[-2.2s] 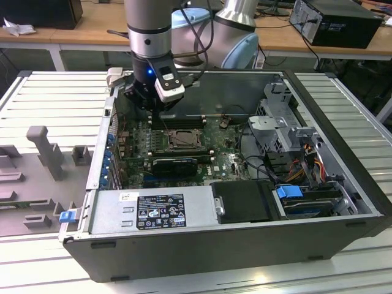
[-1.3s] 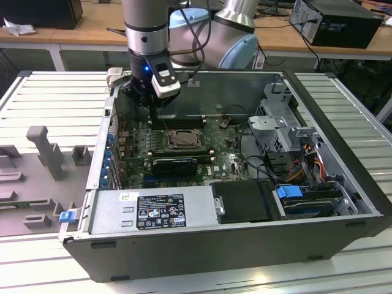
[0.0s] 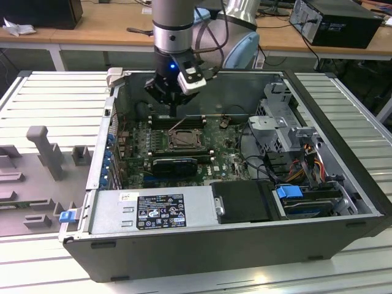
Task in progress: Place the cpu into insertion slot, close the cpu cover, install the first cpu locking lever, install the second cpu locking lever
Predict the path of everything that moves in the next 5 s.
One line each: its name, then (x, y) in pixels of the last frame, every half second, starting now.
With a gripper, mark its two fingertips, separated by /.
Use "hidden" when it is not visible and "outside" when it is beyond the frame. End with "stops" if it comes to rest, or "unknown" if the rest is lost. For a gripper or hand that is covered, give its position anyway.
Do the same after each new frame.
thin metal CPU locking lever: (177, 124) (178, 125) (180, 125) (181, 125) (181, 126) (182, 126) (182, 127) stops
gripper: (173, 117)/(173, 117) (180, 115)/(180, 115) (182, 119)/(182, 119) (187, 122)/(186, 122) (187, 122)/(186, 122) (187, 123)/(187, 123) (189, 124)/(188, 124) (189, 126)/(188, 126) stops

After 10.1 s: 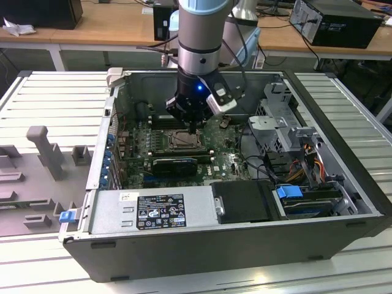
gripper: (192, 132)/(192, 132) (192, 140)/(192, 140) (189, 143)/(189, 143) (180, 145)/(180, 145) (179, 148)/(178, 148) (175, 148)/(174, 148) (172, 149)/(171, 149) (169, 149)/(169, 149) (169, 150)/(168, 150) (167, 149)/(167, 149) (167, 146)/(167, 146)

